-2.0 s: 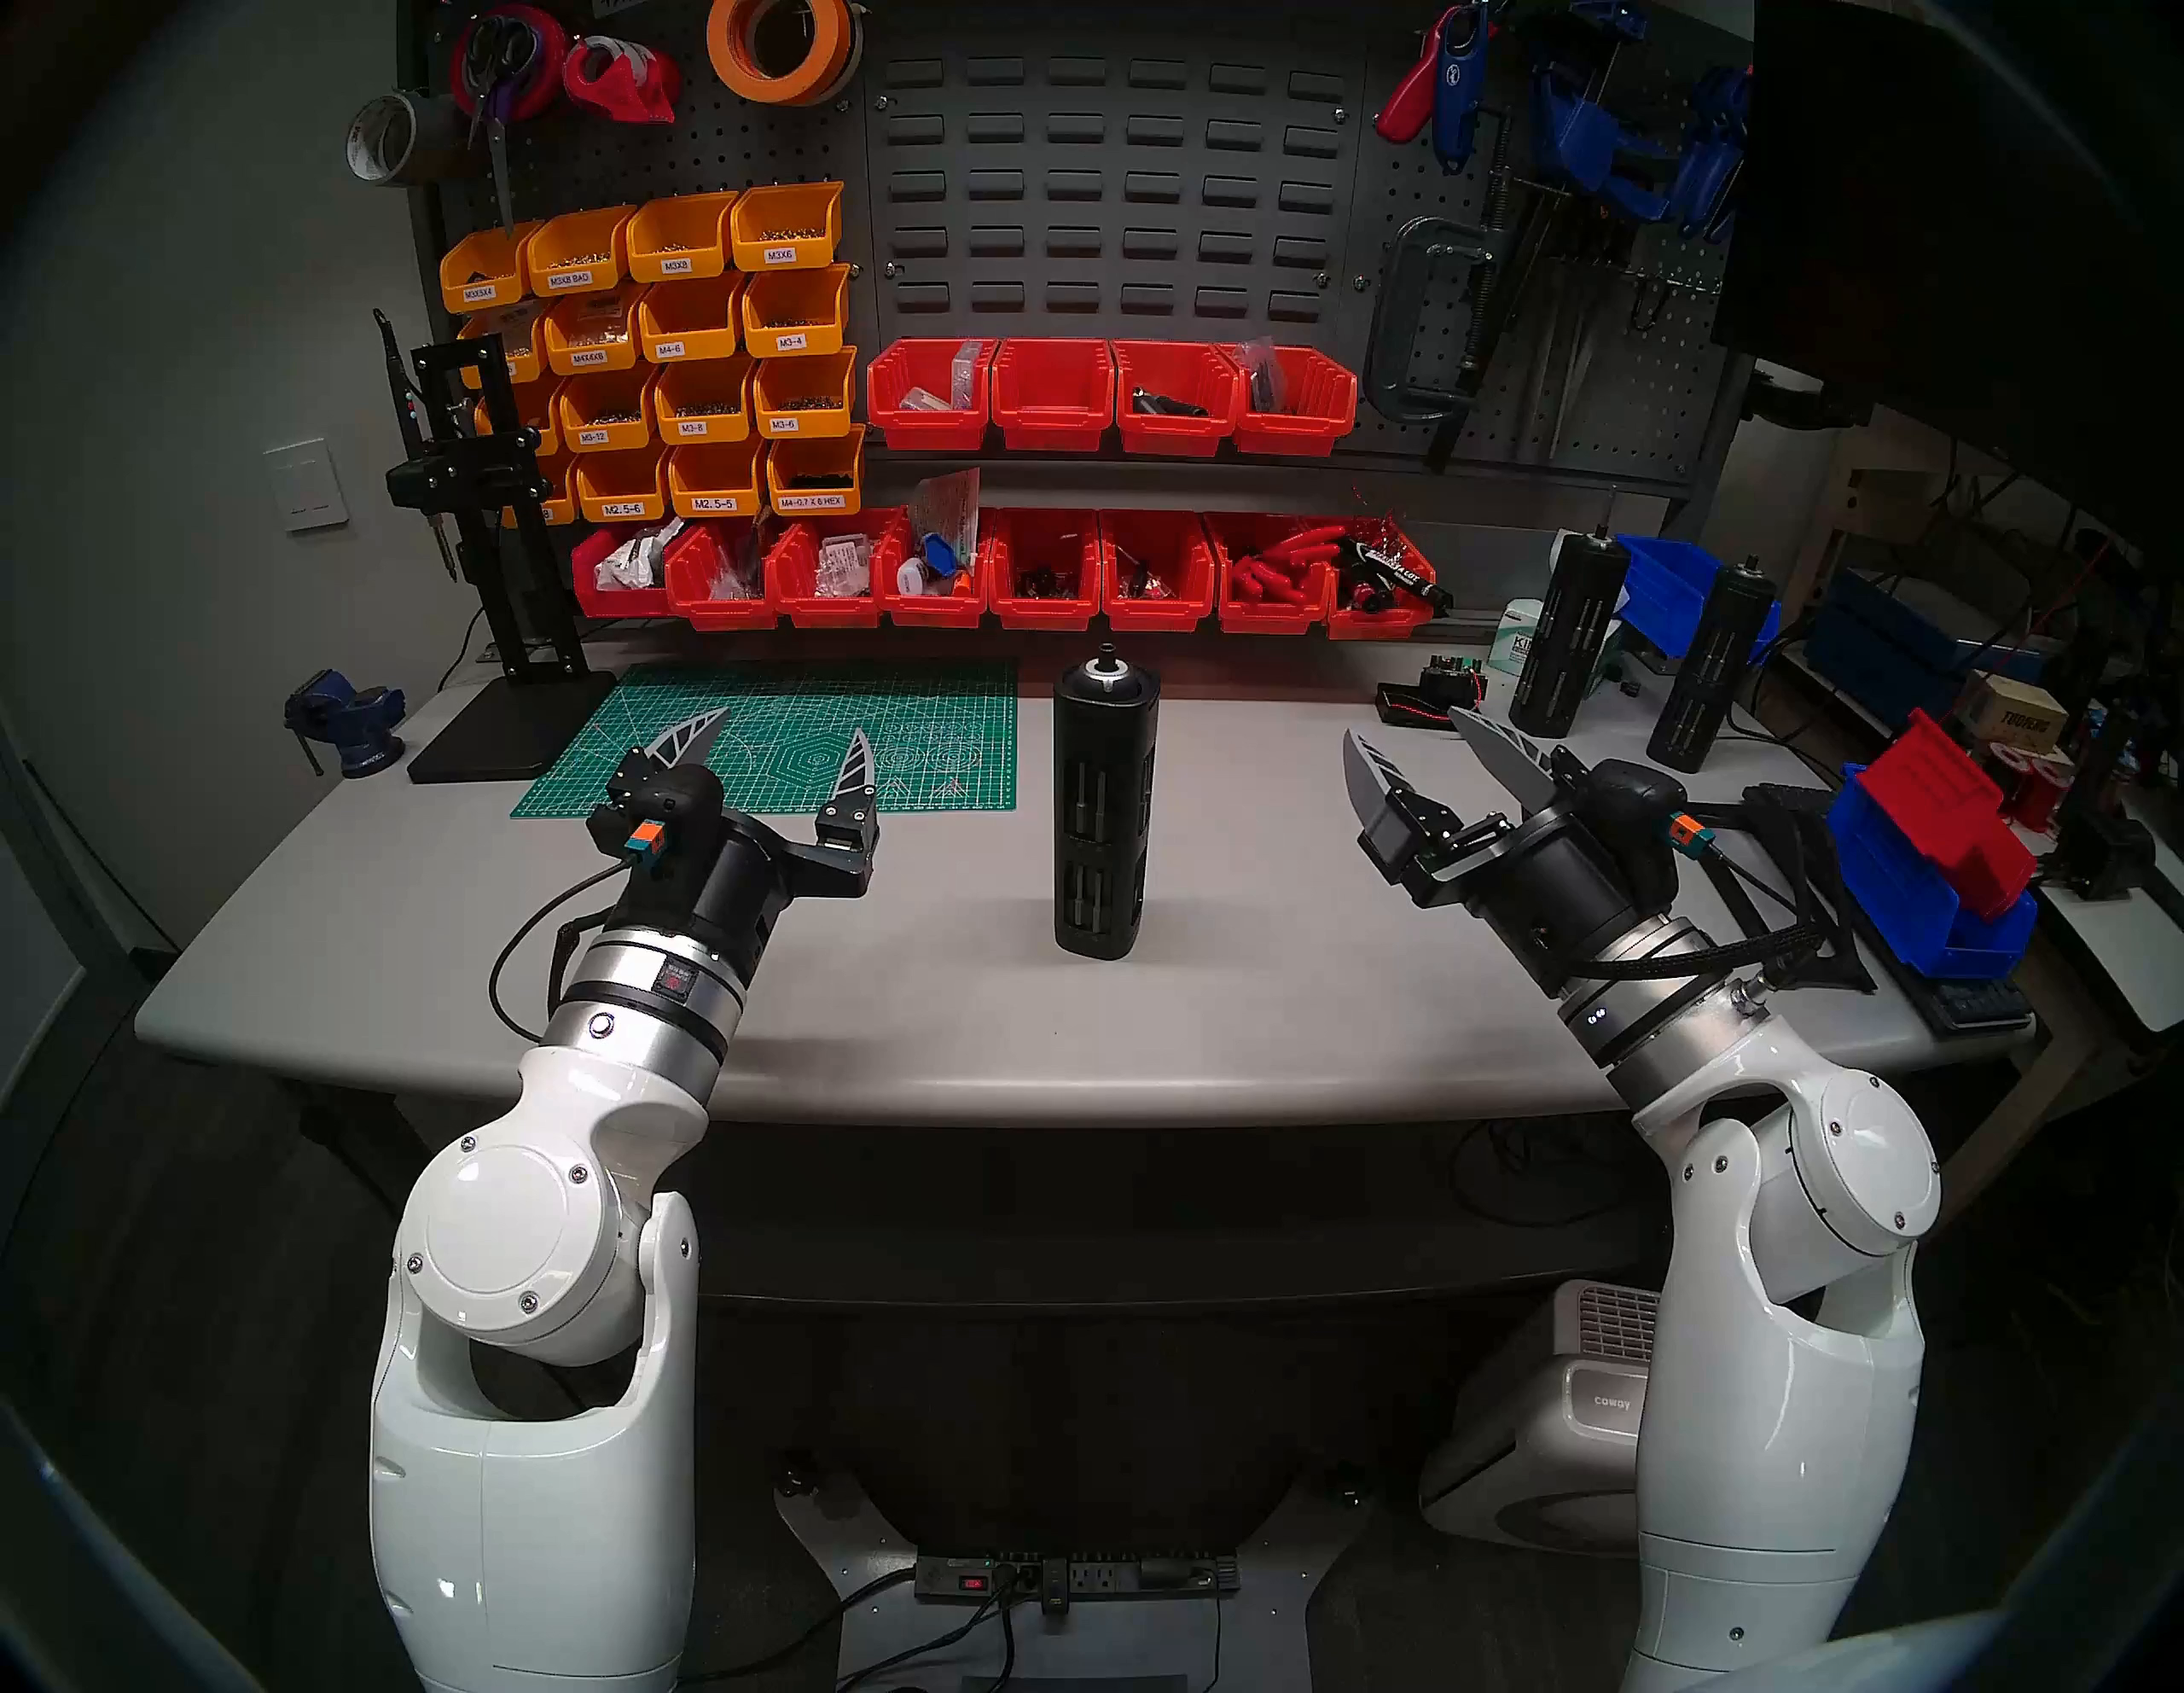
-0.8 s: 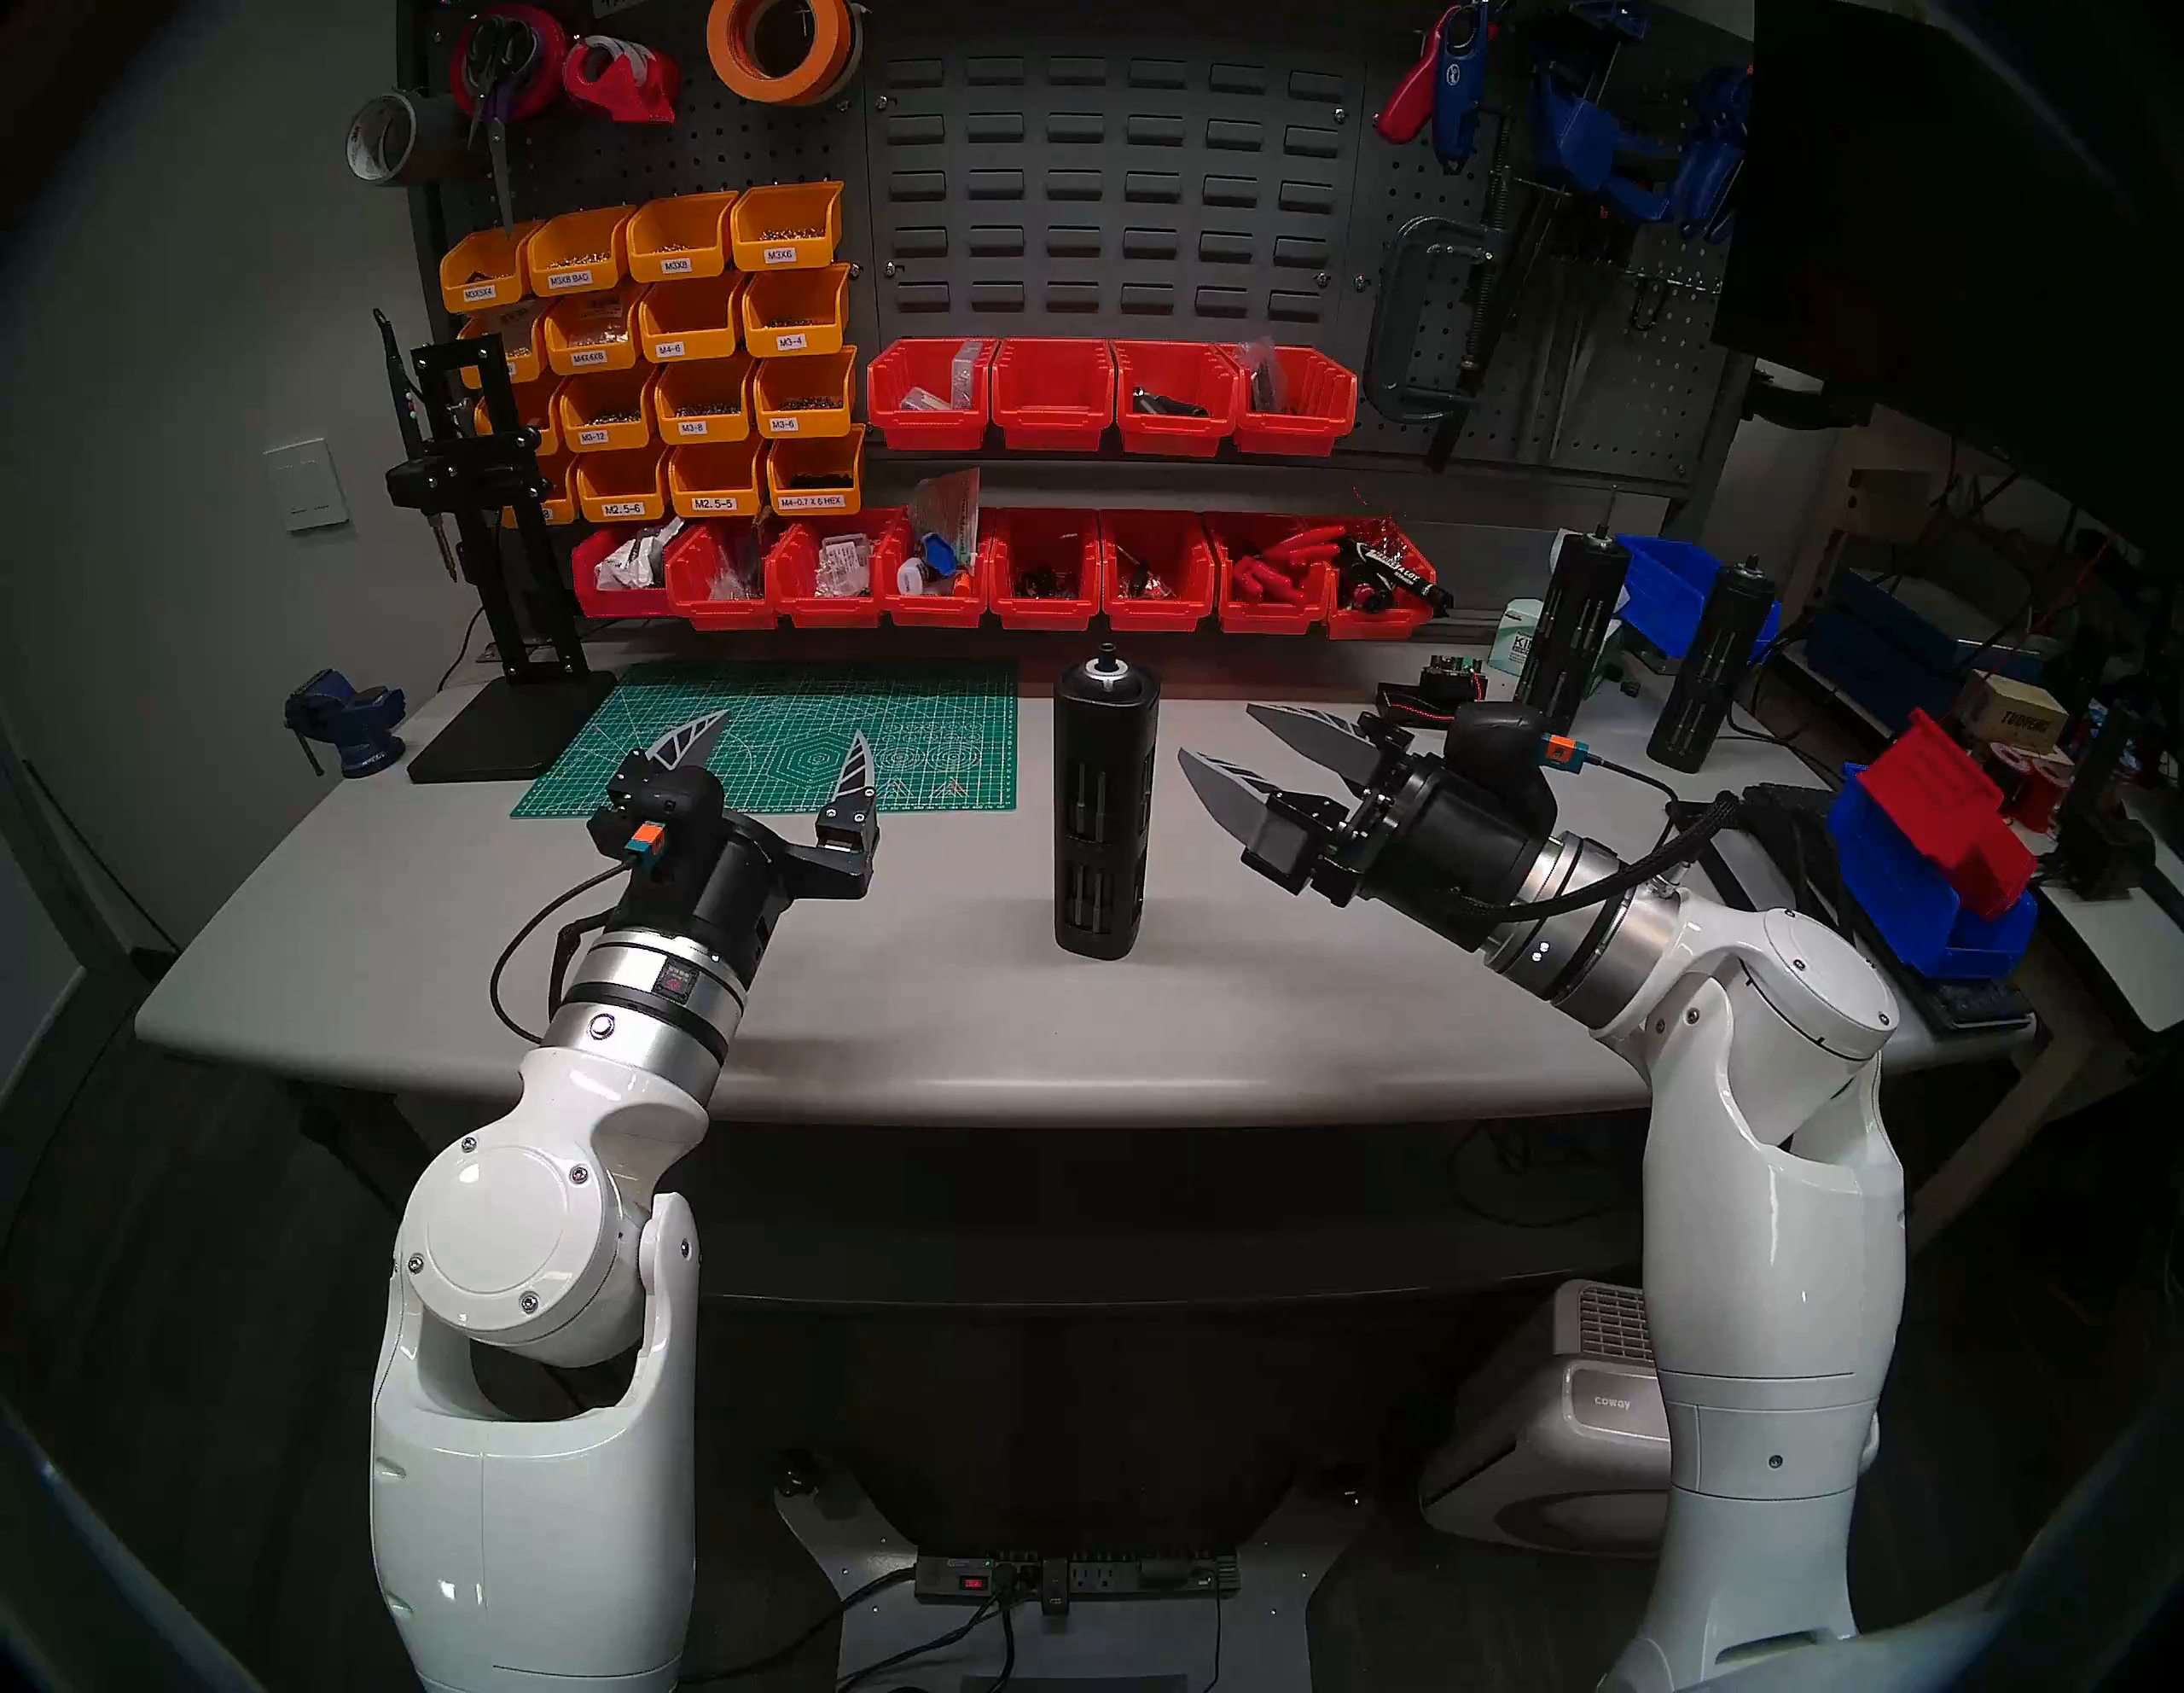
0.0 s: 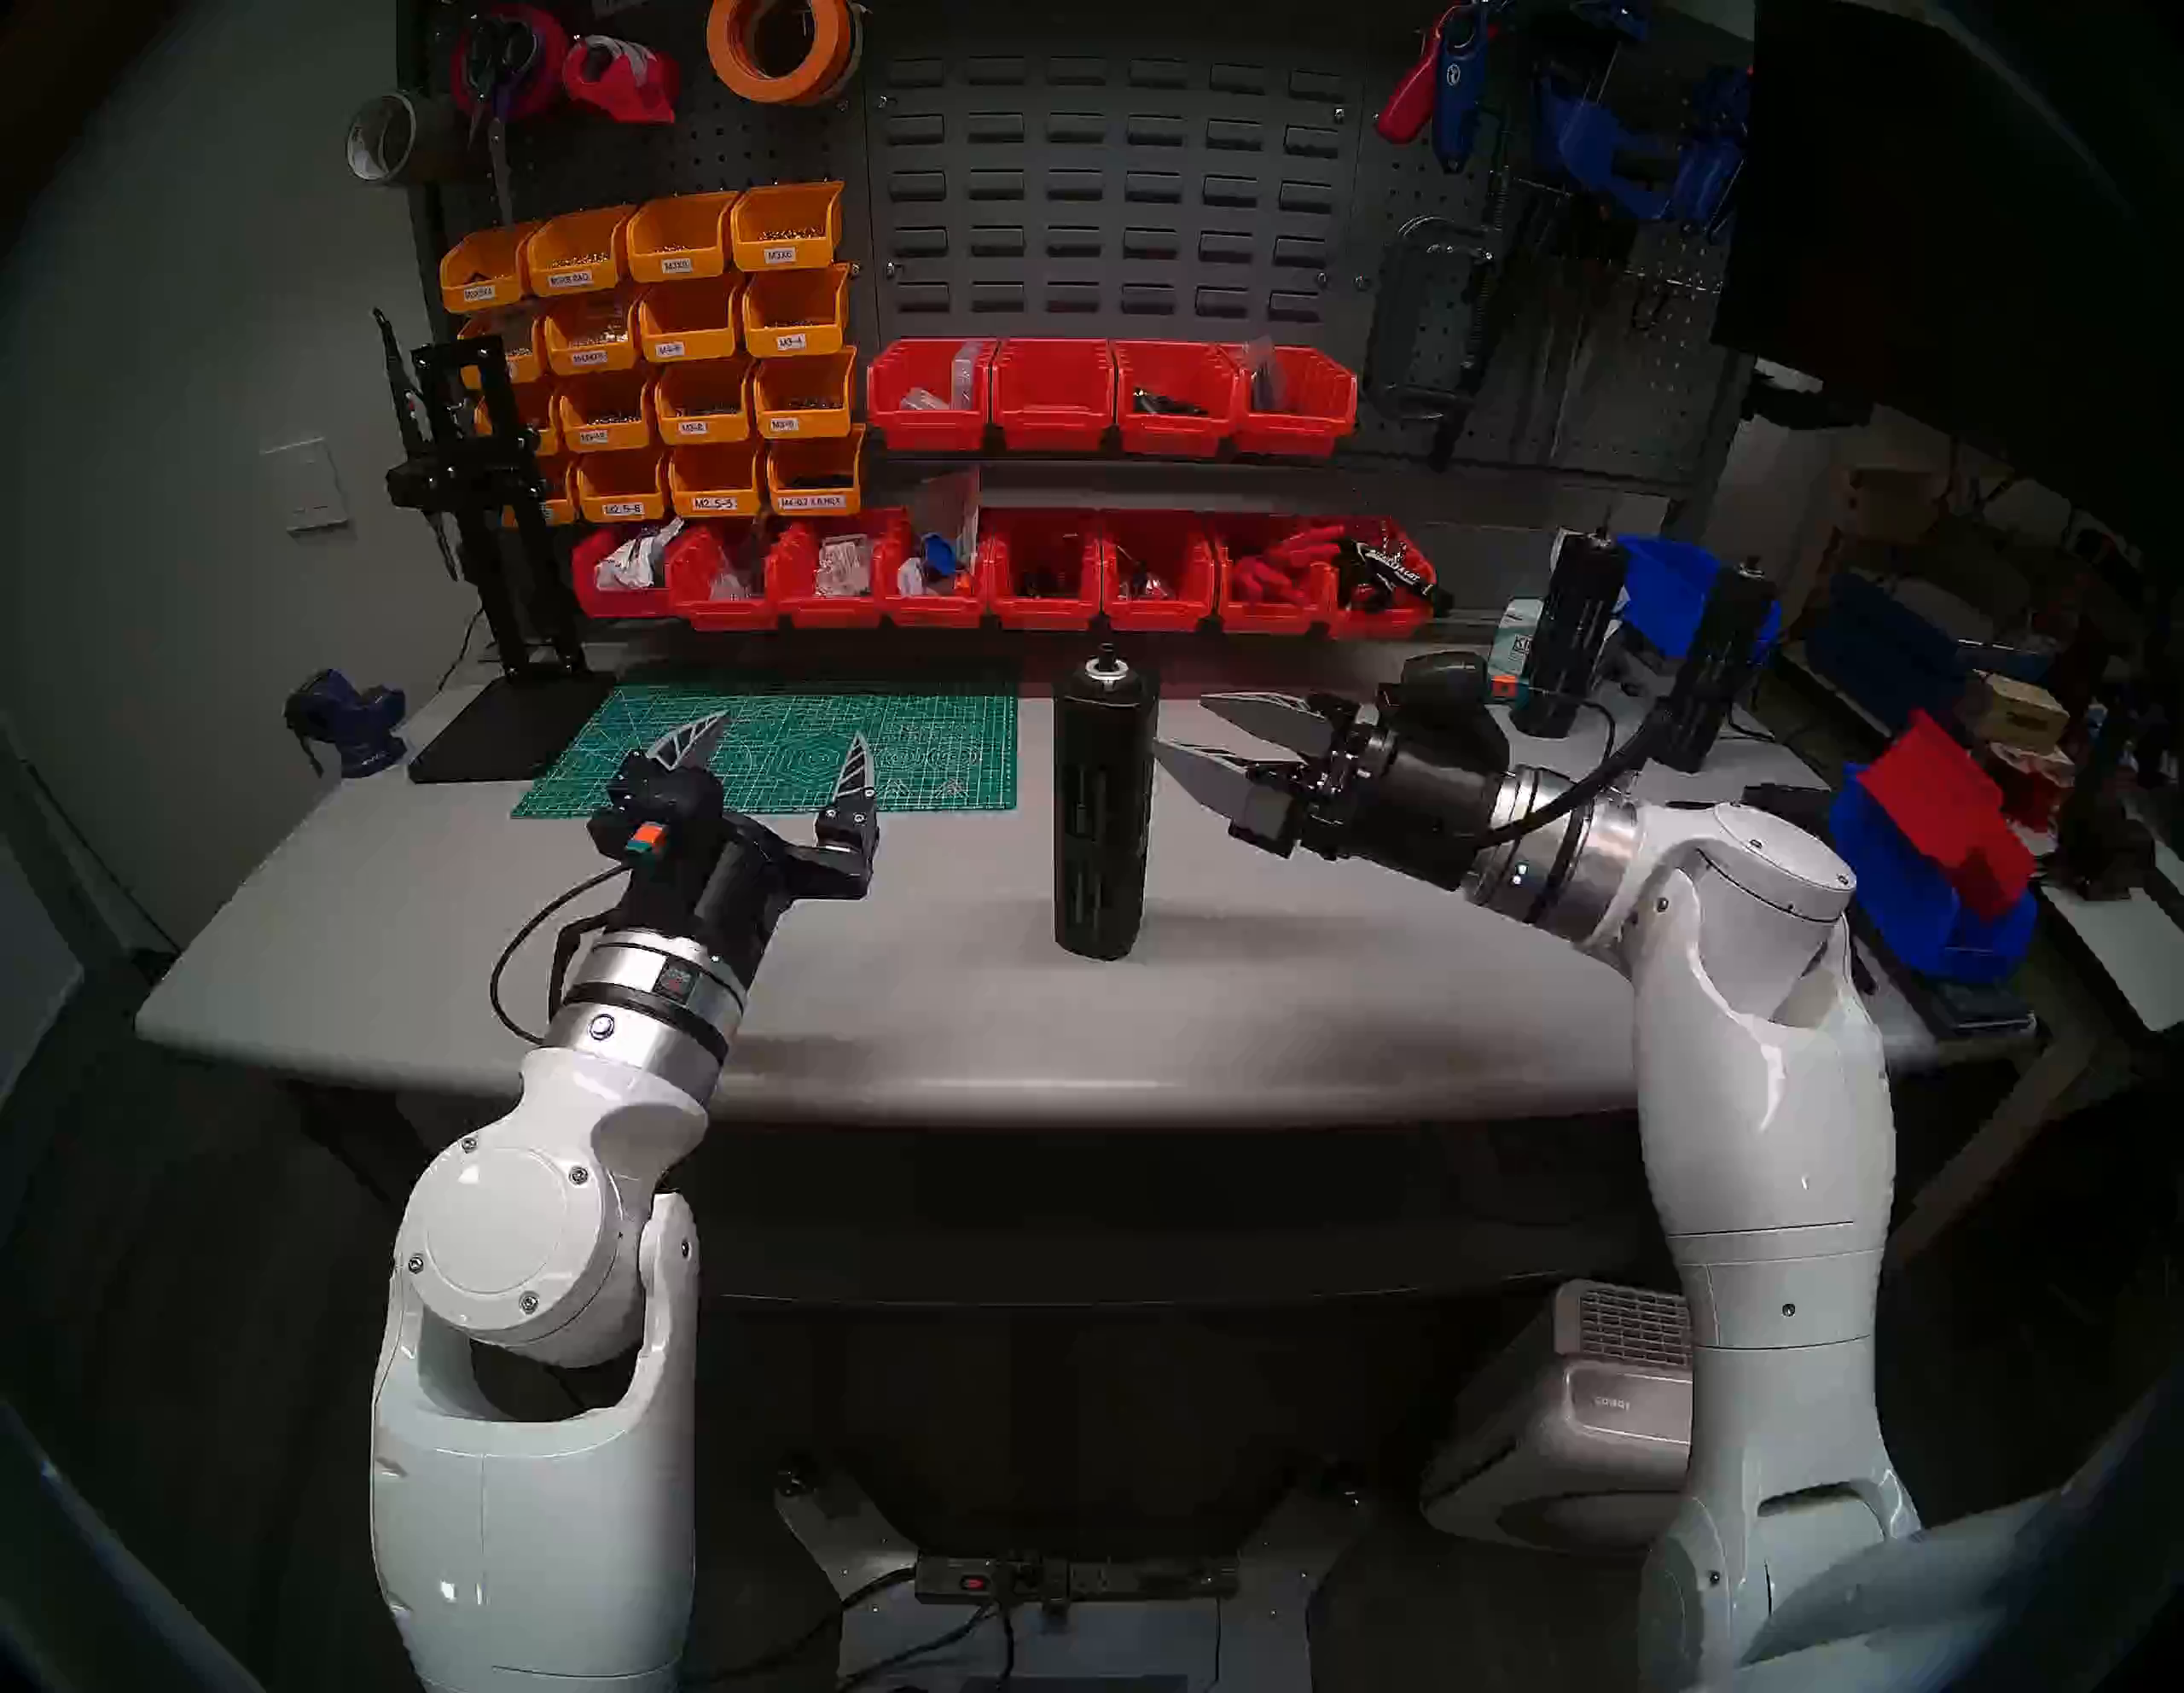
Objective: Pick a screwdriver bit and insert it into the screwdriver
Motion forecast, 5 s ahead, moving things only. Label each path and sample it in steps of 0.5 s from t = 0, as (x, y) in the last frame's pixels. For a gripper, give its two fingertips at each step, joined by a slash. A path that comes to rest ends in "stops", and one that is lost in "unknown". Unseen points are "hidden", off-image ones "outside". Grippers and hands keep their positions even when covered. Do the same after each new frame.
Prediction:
robot's left gripper: (701, 756)/(834, 778) (701, 756)/(834, 778) (701, 756)/(834, 778) (701, 756)/(834, 778) (701, 756)/(834, 778) (701, 756)/(834, 778) (701, 756)/(834, 778) (696, 743)/(832, 767) (709, 693)/(850, 725) (805, 760)/(937, 804) (877, 820)/(1002, 874)
robot's right gripper: (1263, 726)/(1225, 769) (1228, 712)/(1195, 762) (1208, 711)/(1176, 756) (1198, 686)/(1170, 731) (1173, 710)/(1149, 751) (1168, 715)/(1151, 744) stops

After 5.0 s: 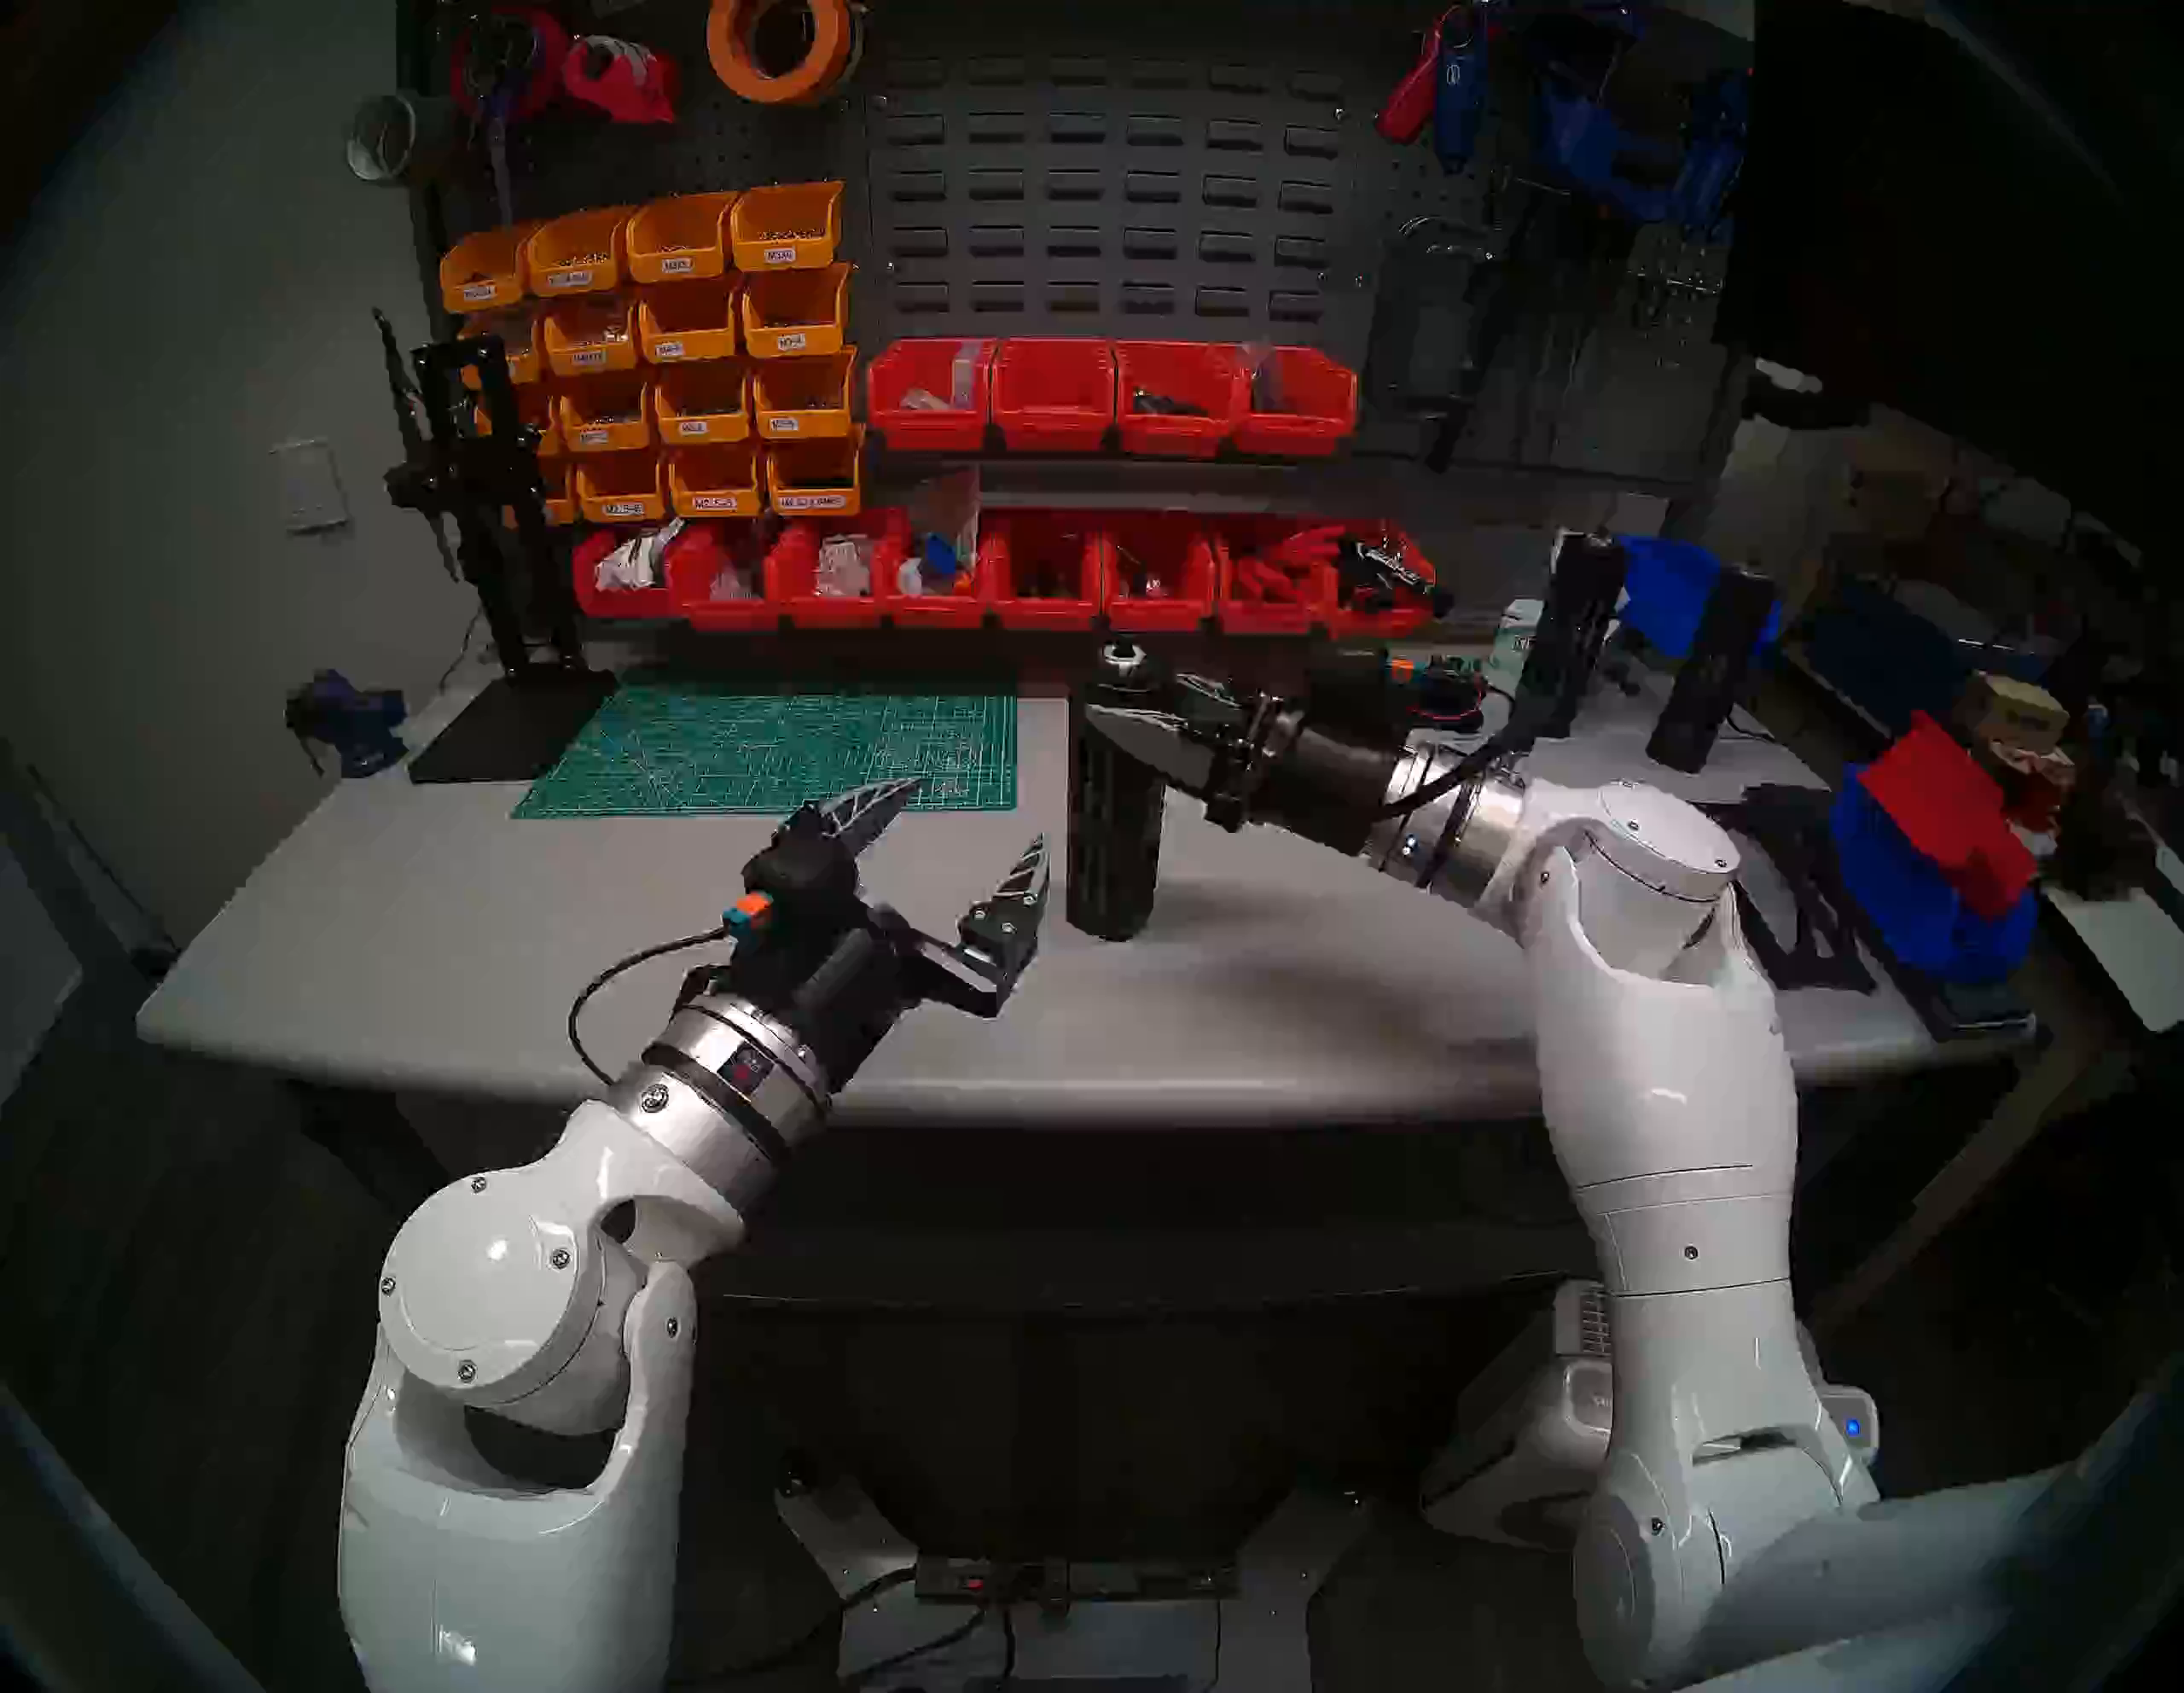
black cylindrical screwdriver: (1116, 788) (1116, 787) (1111, 780) (1099, 769) (1088, 757) (1065, 725) (1048, 730) (1041, 731) (1038, 733) stops
robot's left gripper: (877, 820)/(1002, 874) (902, 849)/(1021, 905) (903, 863)/(1016, 913) (917, 860)/(1003, 901) stops
robot's right gripper: (1182, 709)/(1161, 730) (1180, 707)/(1159, 727) (1182, 705)/(1159, 725) (1170, 708)/(1148, 728) (1159, 674)/(1136, 696) (1140, 622)/(1116, 648) (1126, 630)/(1103, 656) (1125, 637)/(1102, 663) (1124, 640)/(1101, 666) (1109, 638)/(1085, 664) (1095, 636)/(1071, 663)

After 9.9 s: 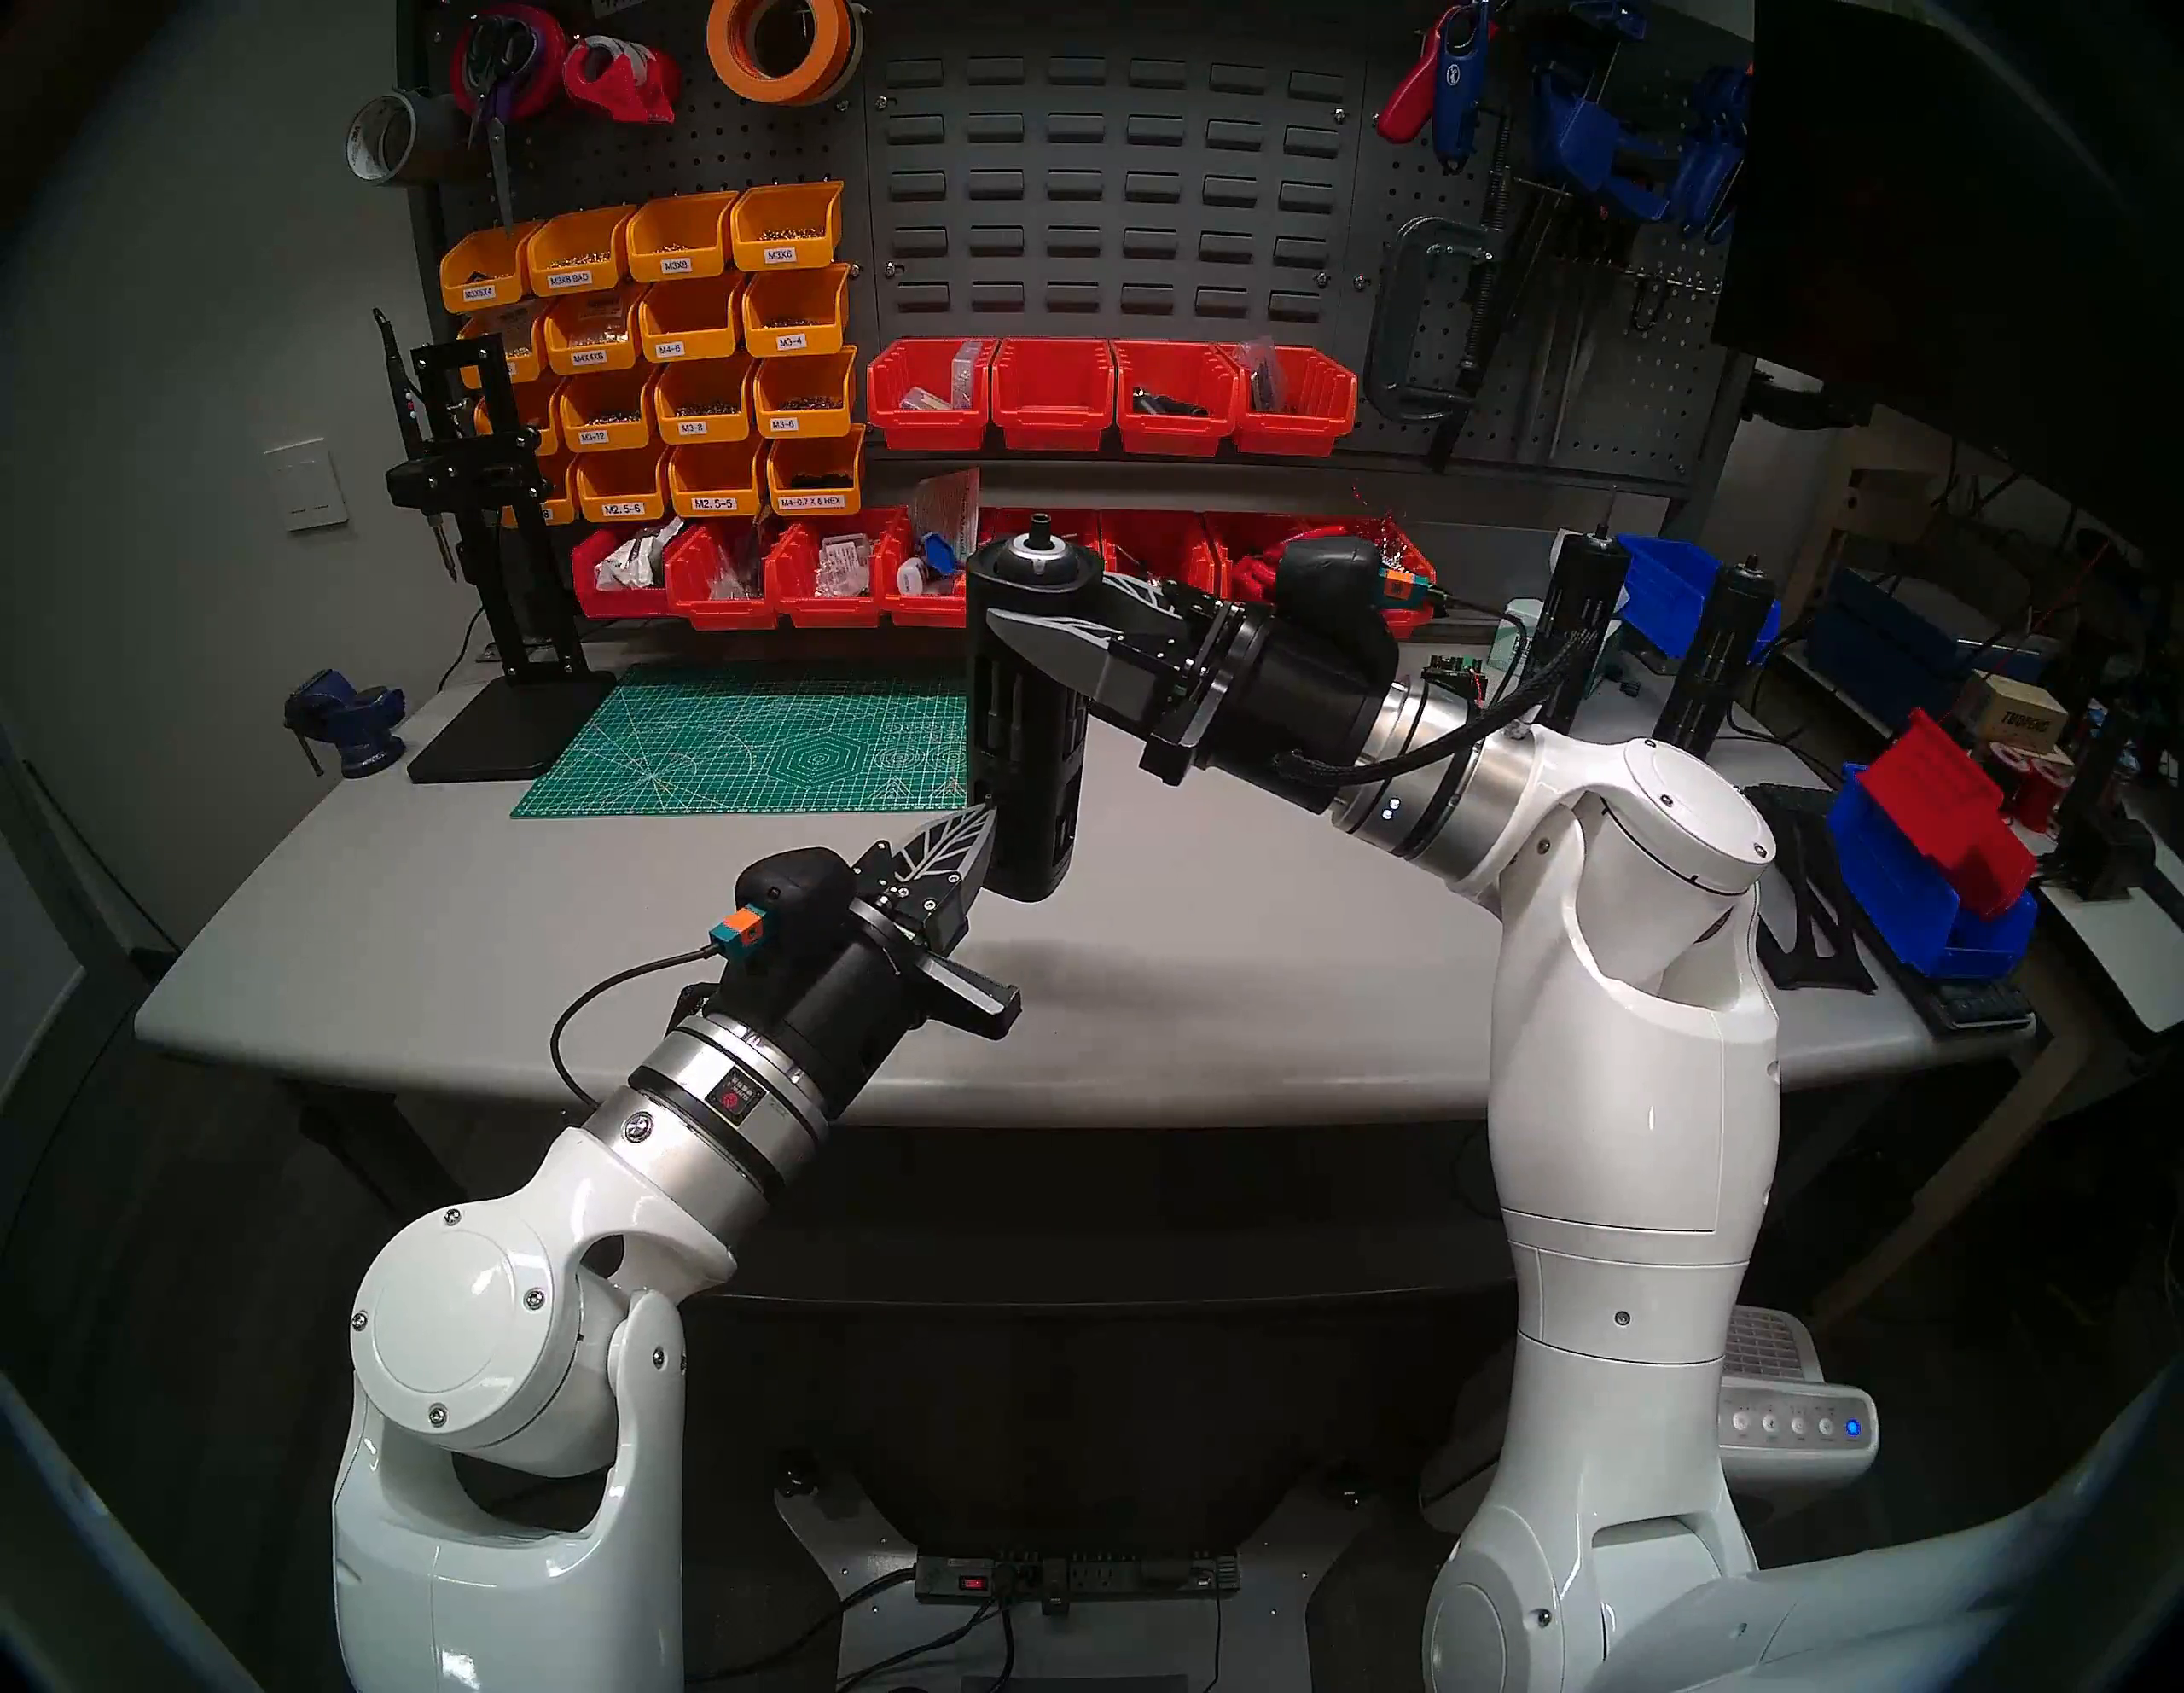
black cylindrical screwdriver: (1027, 713) (1065, 731) (1087, 770) (1108, 789) (1108, 806) (1089, 836) (1069, 843) (1059, 827) stops
robot's left gripper: (941, 855)/(946, 857) (936, 851)/(941, 853) (924, 843)/(929, 845) (941, 786)/(947, 788) (920, 692)/(925, 694) (946, 614)/(952, 616) (974, 564)/(980, 565) (973, 581)/(978, 583) (997, 592)/(1002, 594) stops
robot's right gripper: (1116, 617)/(1092, 641) (1150, 647)/(1127, 670) (1167, 691)/(1145, 714) (1189, 702)/(1167, 723) (1186, 715)/(1164, 737) (1152, 751)/(1130, 774) (1128, 752)/(1107, 776) (1119, 738)/(1099, 761) stops

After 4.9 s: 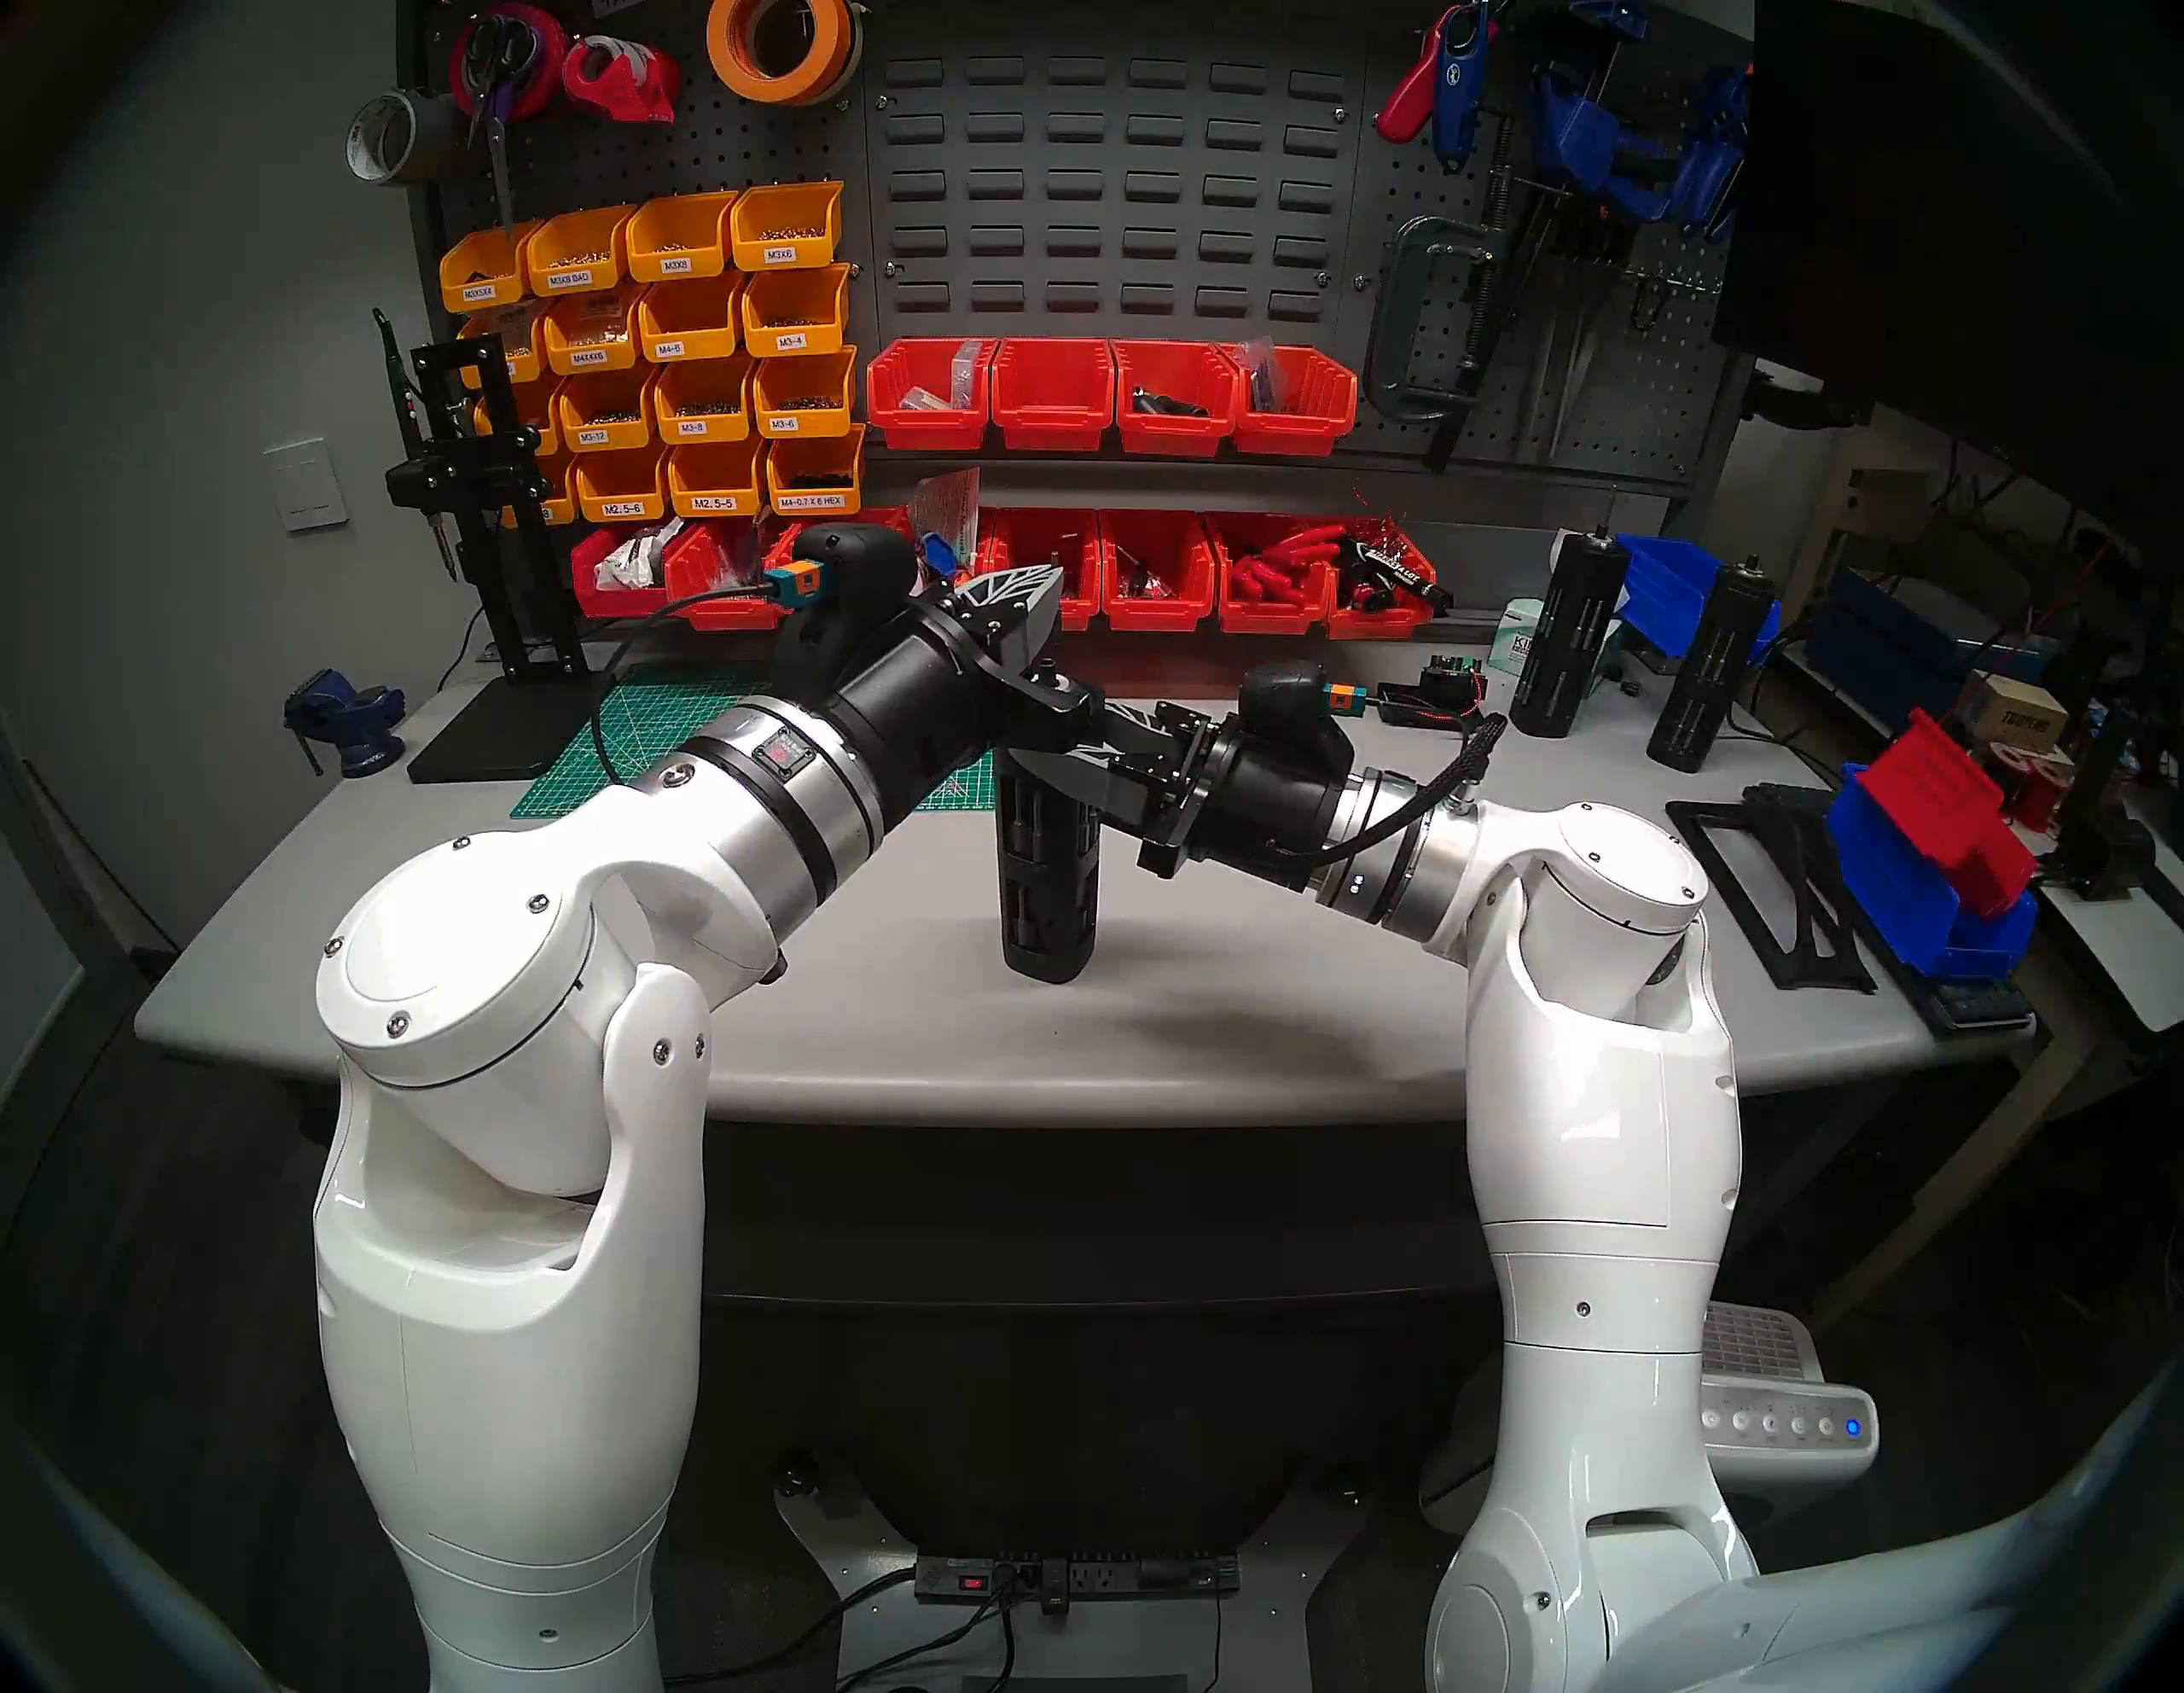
robot's left gripper: (1009, 602)/(1014, 604) (994, 609)/(999, 610) (998, 620)/(1003, 621) (1005, 625)/(1010, 627) (996, 616)/(1001, 618) (998, 628)/(1003, 630) (1004, 637)/(1008, 638) (999, 624)/(1004, 626) (970, 616)/(974, 617) (957, 598)/(962, 599) (955, 598)/(960, 598)

